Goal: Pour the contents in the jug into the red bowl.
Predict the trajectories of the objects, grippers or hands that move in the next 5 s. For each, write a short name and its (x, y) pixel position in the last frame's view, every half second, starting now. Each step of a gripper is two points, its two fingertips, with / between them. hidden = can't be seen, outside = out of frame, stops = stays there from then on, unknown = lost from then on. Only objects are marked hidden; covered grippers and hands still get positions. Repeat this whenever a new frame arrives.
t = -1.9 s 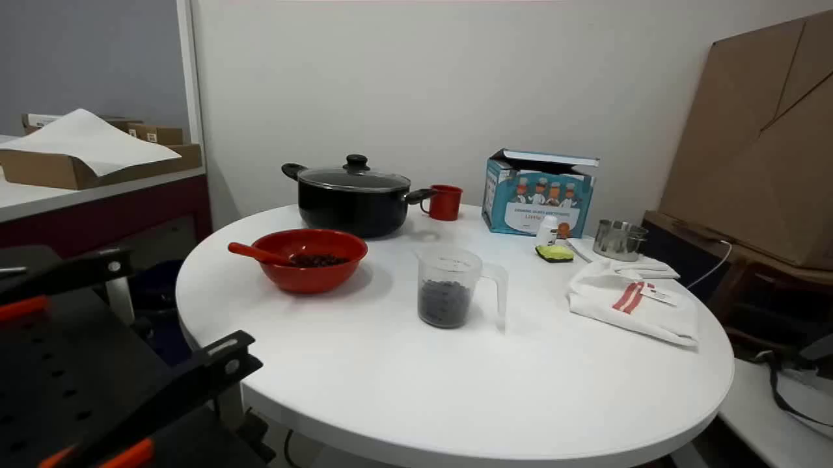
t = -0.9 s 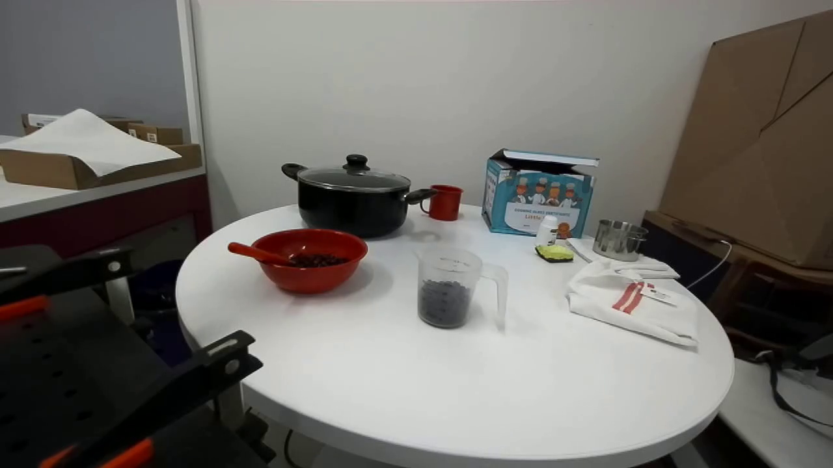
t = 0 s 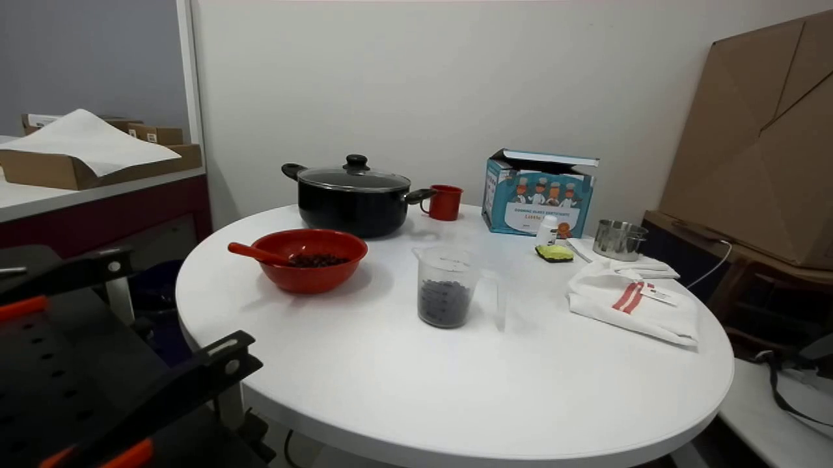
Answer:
gripper: outside outside outside (602, 103)/(630, 102) (549, 165)/(573, 164) (523, 200)/(534, 202) (507, 219)/(509, 228) (505, 239)/(503, 253) (523, 246)/(524, 265) (518, 258)/(519, 282) (524, 256)/(529, 278)

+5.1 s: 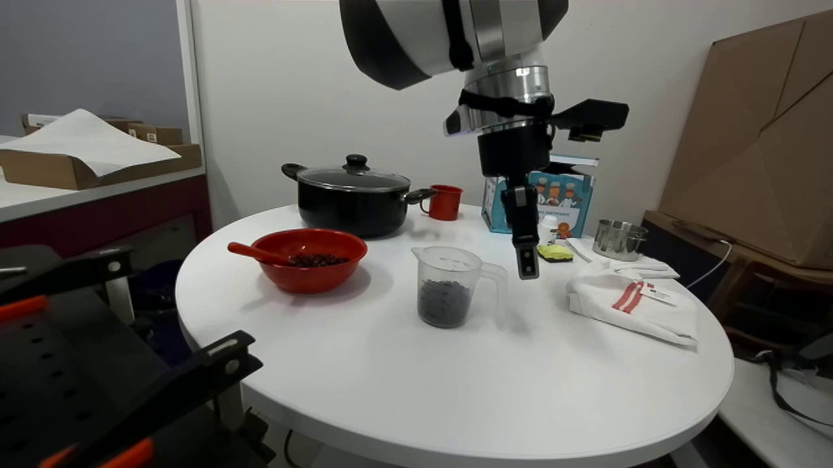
clear plastic measuring jug: (452, 286) (452, 286) (452, 286) (452, 285) (452, 284) (449, 281) (447, 265) (440, 234) (424, 202) (405, 186) (385, 183)
gripper: (523, 255)/(529, 278) (508, 261)/(515, 284) (501, 265)/(509, 289) (494, 271)/(500, 288) (496, 280)/(498, 287) (494, 279)/(497, 286) (487, 265)/(490, 271) (486, 225)/(489, 229) (469, 186)/(472, 187) (450, 169)/(450, 168) (431, 168)/(428, 166)

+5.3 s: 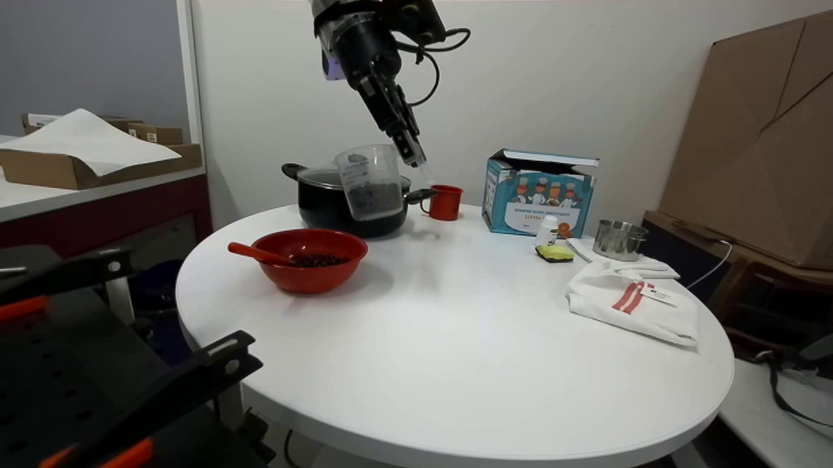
clear plastic measuring jug: (374, 181) (367, 172) (358, 172) (349, 174) (353, 170) (351, 171) (355, 167) (361, 160) (364, 155) (367, 150) (369, 142)
gripper: (421, 164)/(416, 162) (418, 150)/(410, 146) (405, 145)/(394, 139) (394, 143)/(381, 137) (398, 132)/(384, 127) (388, 133)/(375, 128) (389, 128)/(376, 125) (392, 119)/(380, 116) (390, 116)/(379, 114) (391, 109)/(380, 105) (392, 102)/(382, 99)

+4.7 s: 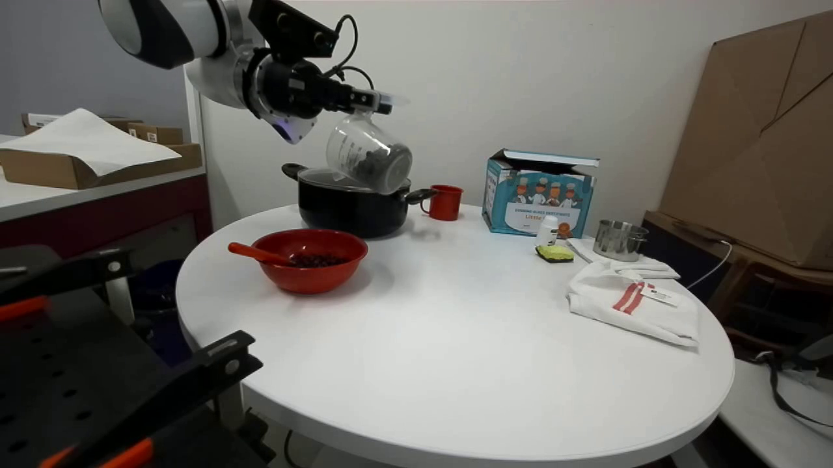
clear plastic measuring jug: (370, 148) (369, 137) (362, 121) (359, 117) (365, 111) (368, 109) (370, 108) (373, 107) (378, 111) (382, 130) (384, 155)
gripper: (392, 107)/(381, 103) (390, 95)/(380, 91) (379, 74)/(367, 69) (375, 71)/(363, 65) (378, 65)/(367, 59) (381, 60)/(371, 54) (382, 60)/(372, 54) (381, 61)/(371, 54) (391, 65)/(380, 58) (408, 85)/(396, 78) (416, 119)/(403, 111)

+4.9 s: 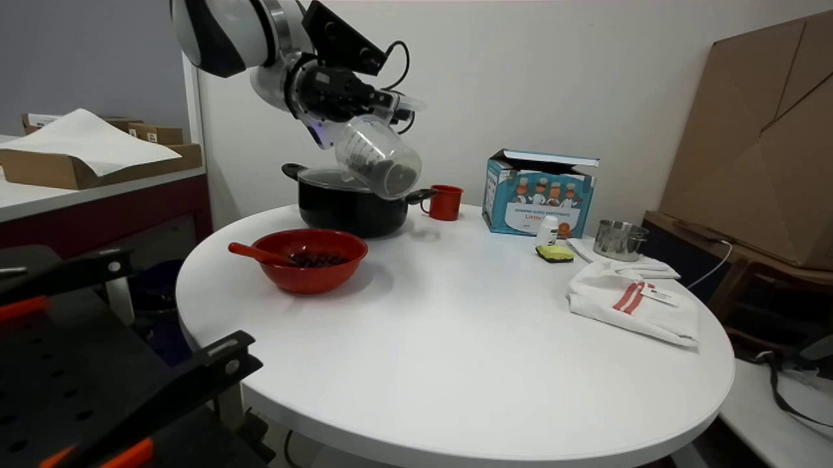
clear plastic measuring jug: (380, 153) (398, 159) (429, 148) (475, 148) (482, 168) (486, 189) (491, 211) (482, 244) (472, 274) stops
gripper: (412, 113)/(400, 105) (437, 123)/(425, 116) (469, 121)/(462, 118) (519, 130)/(519, 128) (529, 149)/(533, 146) (530, 170)/(536, 169) (530, 199)/(537, 200) (520, 233)/(526, 236) (510, 266)/(516, 272) (501, 258)/(516, 274) (507, 212)/(523, 224)

